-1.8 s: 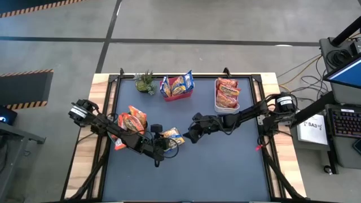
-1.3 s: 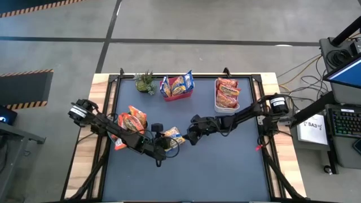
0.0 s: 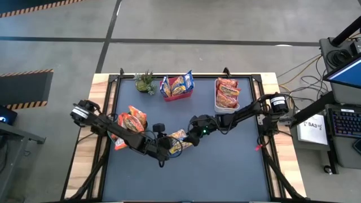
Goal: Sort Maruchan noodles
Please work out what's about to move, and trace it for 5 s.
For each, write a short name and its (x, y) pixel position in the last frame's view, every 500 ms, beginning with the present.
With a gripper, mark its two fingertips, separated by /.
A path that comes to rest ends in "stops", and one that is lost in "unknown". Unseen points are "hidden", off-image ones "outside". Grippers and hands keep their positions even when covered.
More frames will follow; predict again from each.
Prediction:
blue and yellow Maruchan noodle packet: (179, 142) (179, 142) (179, 142) (178, 142) (177, 142) (177, 142) (177, 142) (177, 142) (177, 140) (176, 118) (184, 80)
robot's left gripper: (173, 138)/(173, 140) (169, 142)/(169, 143) (168, 143)/(169, 144) (167, 144)/(168, 146) (168, 144)/(168, 146) (168, 144)/(169, 145) (169, 143)/(169, 144) (169, 142)/(169, 143) (167, 136)/(168, 137) (160, 128)/(161, 130) (157, 124)/(158, 125)
robot's right gripper: (182, 140)/(186, 134) (184, 139)/(188, 134) (185, 140)/(188, 135) (183, 142)/(186, 137) (180, 141)/(183, 136) (179, 143)/(182, 138) (180, 142)/(181, 139) (180, 141)/(181, 139) (179, 138)/(180, 137) (180, 118)/(180, 117) (186, 79)/(187, 78)

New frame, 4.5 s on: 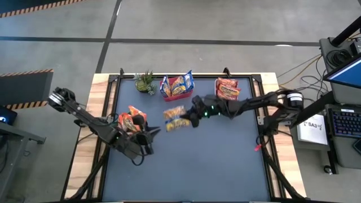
blue and yellow Maruchan noodle packet: (176, 118) (184, 80) (176, 85) stops
robot's left gripper: (160, 128)/(161, 130) (157, 124)/(158, 125) (157, 124)/(157, 125) (157, 124)/(157, 125) (157, 124)/(157, 125) (157, 124)/(158, 125) (158, 124)/(158, 125) (158, 124)/(158, 125) (150, 134)/(150, 135) (141, 119)/(142, 121) (136, 115)/(136, 116)
robot's right gripper: (180, 118)/(180, 117) (186, 79)/(187, 78) (177, 79)/(179, 78) (175, 80)/(178, 77) (174, 77)/(175, 76) (174, 79)/(175, 79) (174, 78)/(176, 76) (183, 81)/(183, 80) (179, 113)/(179, 113) (204, 119)/(204, 119) (220, 118)/(220, 118)

